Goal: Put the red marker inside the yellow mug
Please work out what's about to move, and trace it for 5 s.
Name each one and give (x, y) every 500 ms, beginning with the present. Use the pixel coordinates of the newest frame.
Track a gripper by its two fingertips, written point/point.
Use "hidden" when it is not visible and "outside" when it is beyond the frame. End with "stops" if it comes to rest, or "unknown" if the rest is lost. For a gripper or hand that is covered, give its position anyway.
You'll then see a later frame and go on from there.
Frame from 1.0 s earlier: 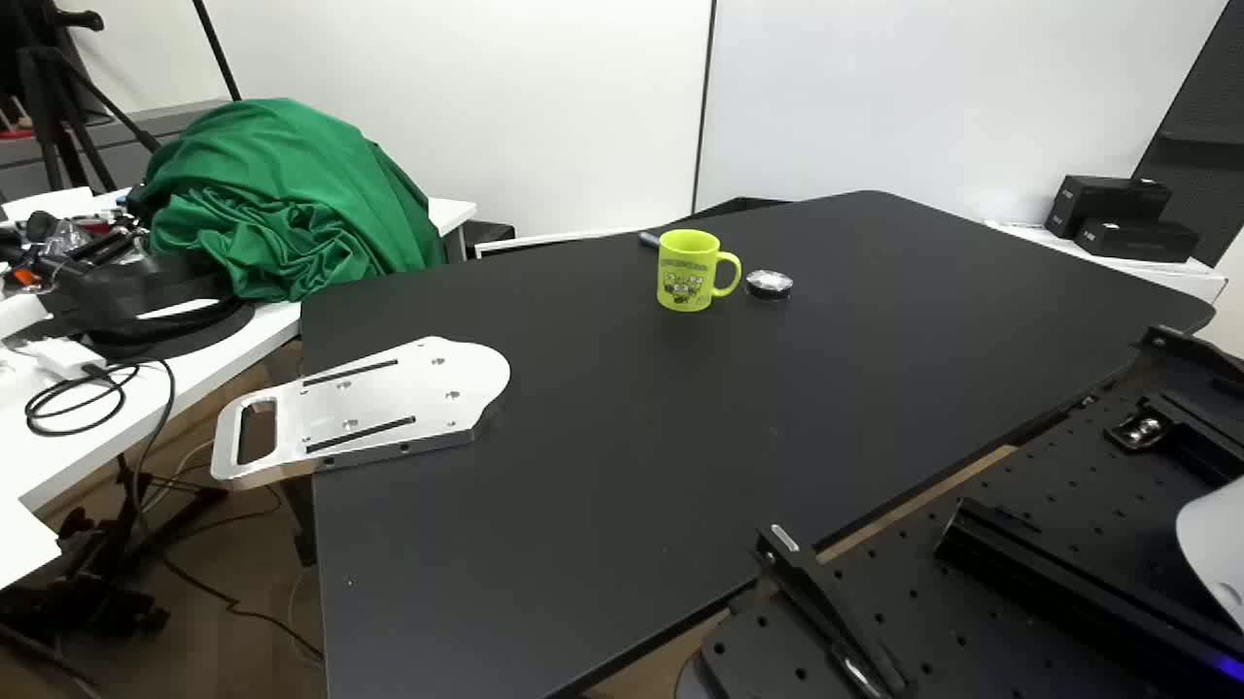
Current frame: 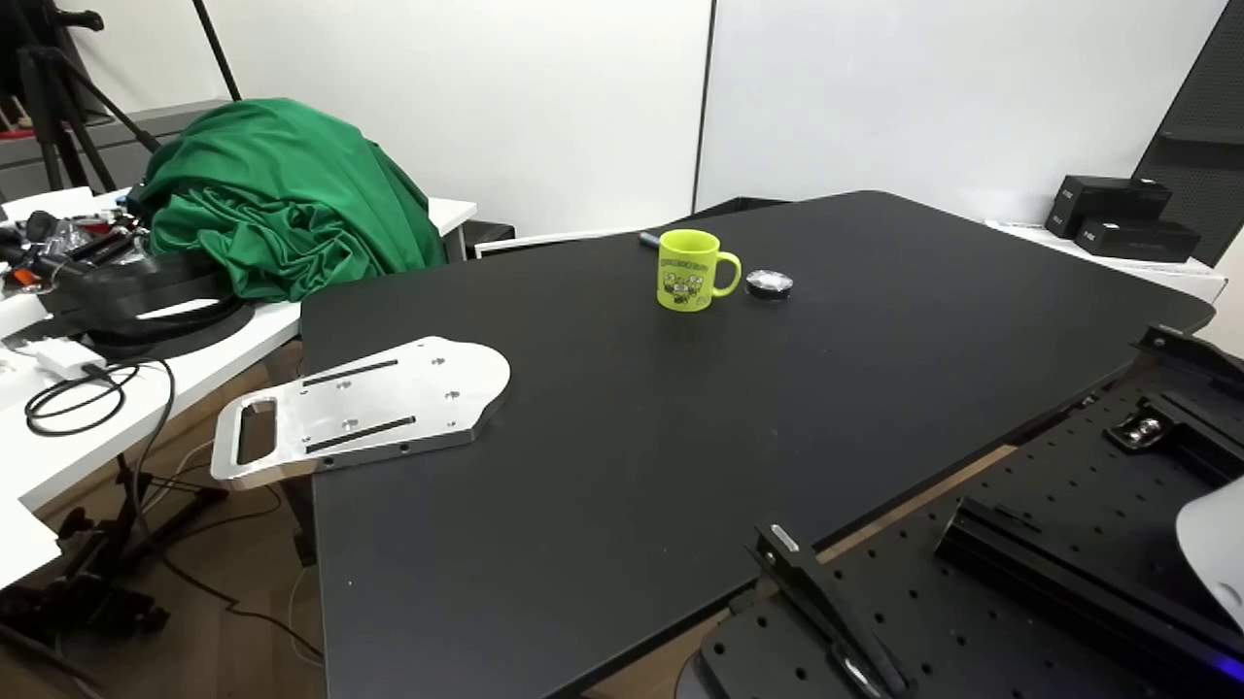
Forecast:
gripper: outside outside (756, 44)/(710, 42) (701, 84)/(659, 84) (668, 136)/(629, 141) (675, 181)/(637, 188) (693, 208)/(657, 217) (703, 233)/(667, 243) (702, 246)/(672, 253) (694, 254)/(681, 257) (692, 254)/(682, 256)

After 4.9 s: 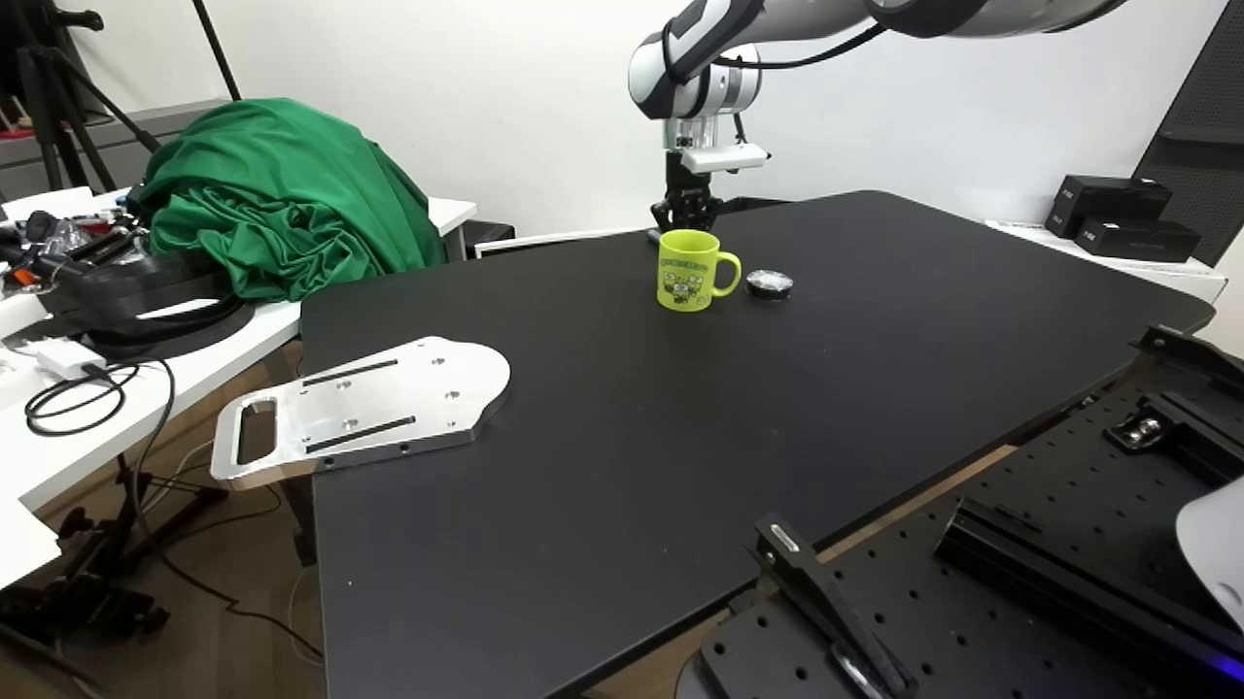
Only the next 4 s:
red marker: (671, 243) (673, 212) (699, 152) (724, 145) (711, 163) (698, 181) (687, 204) (684, 241) (682, 268)
gripper: (692, 255)/(682, 257) (688, 223)/(677, 224) (725, 138)/(711, 140) (741, 135)/(725, 136) (701, 154)/(684, 153) (682, 154)/(665, 153) (693, 183)/(677, 182) (689, 199)/(664, 196) (686, 162)/(630, 152)

